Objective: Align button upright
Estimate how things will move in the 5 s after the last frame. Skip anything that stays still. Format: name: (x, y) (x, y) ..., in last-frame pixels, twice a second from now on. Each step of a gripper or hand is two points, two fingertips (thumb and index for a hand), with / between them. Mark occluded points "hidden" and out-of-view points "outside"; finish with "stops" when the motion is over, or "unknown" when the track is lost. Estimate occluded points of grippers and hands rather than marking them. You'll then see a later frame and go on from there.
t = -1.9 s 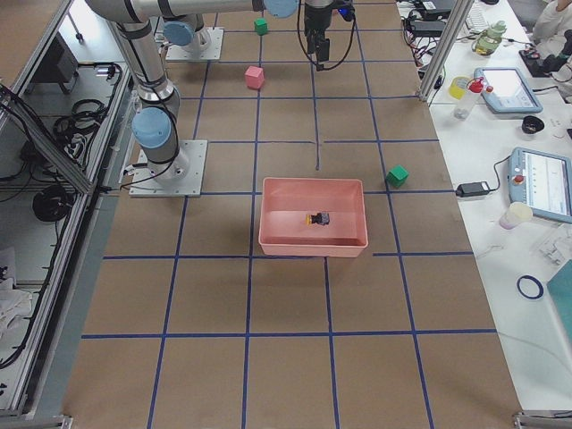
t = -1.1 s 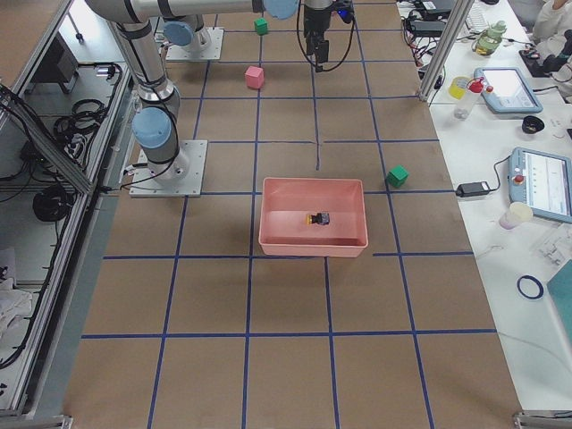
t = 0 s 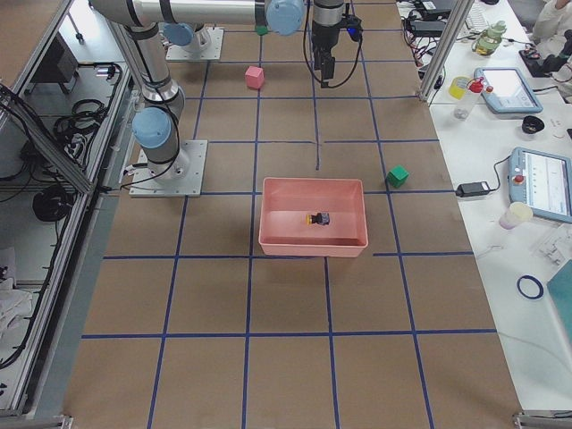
black push button with yellow cap: (318, 219) (318, 219) (318, 219) (318, 219) (318, 219) (318, 219) (318, 219) (318, 218) (321, 211) (329, 190) (338, 169)
robot's right gripper: (317, 70)/(324, 87) (326, 108)/(328, 127) (324, 154)/(327, 174) (320, 186)/(322, 208) (318, 198)/(318, 220) (311, 200)/(310, 222) (311, 203)/(310, 225) (310, 209)/(309, 227) (311, 214)/(310, 223) (315, 207)/(314, 217) (324, 180)/(324, 190)

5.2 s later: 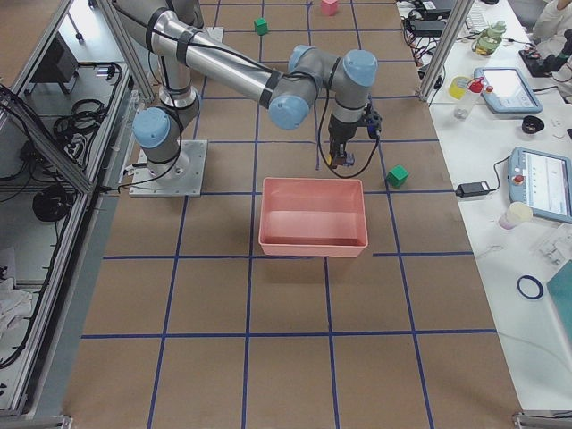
black push button with yellow cap: (341, 160) (342, 132) (342, 104) (339, 90) (334, 89) stops
robot's left gripper: outside outside outside outside outside outside outside/(298, 3) (297, 8)/(297, 20) (292, 35)/(291, 48) (296, 53)/(296, 65) (310, 65)/(310, 77)
robot's right gripper: (331, 159)/(332, 169) (341, 115)/(341, 123) (340, 91)/(340, 99) (331, 89)/(330, 96) (328, 88)/(327, 95) (329, 89)/(329, 96) (330, 81)/(329, 94) (323, 69)/(324, 84) (324, 76)/(326, 92) (321, 73)/(324, 89) (320, 68)/(323, 84)

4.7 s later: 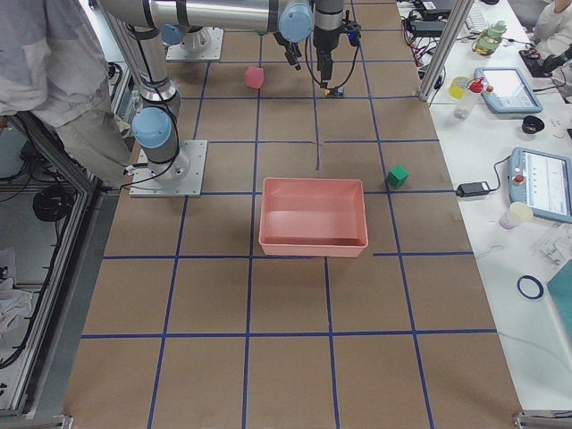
black push button with yellow cap: (334, 91) (334, 91) (334, 91) (334, 91) (334, 91) (334, 91) (335, 87) (335, 77) (336, 69) (329, 75) (323, 81)
standing person's left hand: outside outside outside outside (19, 58)/(13, 63) (23, 50)/(17, 55) (27, 44)/(21, 49) (30, 40)/(24, 44) stops
robot's left gripper: (301, 57)/(300, 69) (314, 69)/(314, 80) (322, 81)/(324, 92) (326, 86)/(327, 97) (327, 86)/(328, 96) (328, 88)/(328, 95) (330, 85)/(330, 91) (333, 71)/(333, 78) (329, 64)/(331, 69) (317, 68)/(324, 72) (314, 76)/(322, 79)
robot's right gripper: (320, 71)/(323, 87) (321, 67)/(324, 83) (317, 62)/(320, 78) stops

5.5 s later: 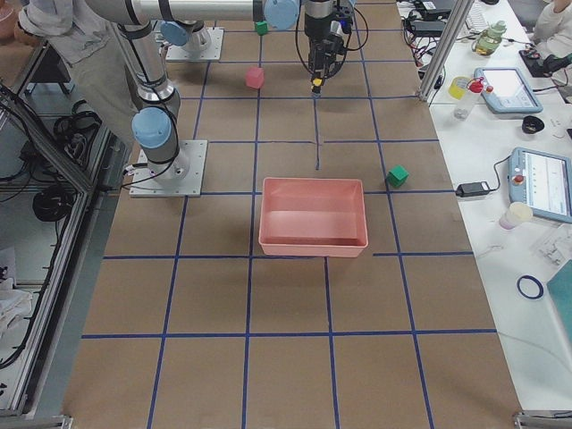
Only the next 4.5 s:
standing person's left hand: (32, 40)/(25, 45) (24, 36)/(17, 41) (16, 32)/(9, 38) (16, 31)/(9, 38) (16, 31)/(9, 38) (16, 31)/(8, 38) (14, 32)/(7, 38) (15, 32)/(8, 38) (18, 33)/(12, 38) (21, 33)/(15, 38)
seated person's hand: outside outside outside outside outside (546, 4)/(539, 4) (526, 6)/(517, 8) (519, 8)/(509, 10) stops
robot's left gripper: (313, 82)/(321, 85) (309, 85)/(318, 88) (307, 84)/(316, 88) (317, 62)/(334, 68) (320, 19)/(328, 27) outside outside outside outside outside

